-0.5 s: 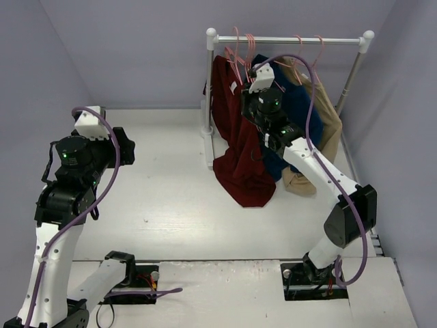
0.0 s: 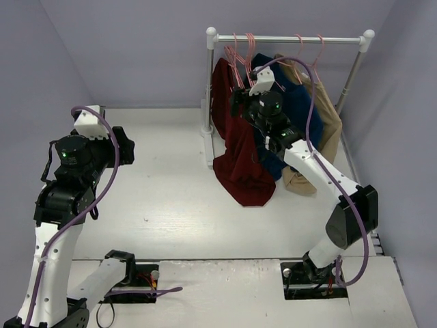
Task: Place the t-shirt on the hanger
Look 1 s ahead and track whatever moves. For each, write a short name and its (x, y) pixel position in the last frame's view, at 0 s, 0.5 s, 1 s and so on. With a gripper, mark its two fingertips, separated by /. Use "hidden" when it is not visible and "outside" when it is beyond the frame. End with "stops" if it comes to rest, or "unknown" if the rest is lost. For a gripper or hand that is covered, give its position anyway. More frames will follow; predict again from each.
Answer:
robot's left gripper: (111, 143)/(131, 142) (98, 142)/(119, 141) (95, 163)/(117, 162)
robot's right gripper: (232, 99)/(251, 96) (299, 97)/(333, 97) (318, 149)/(350, 153)

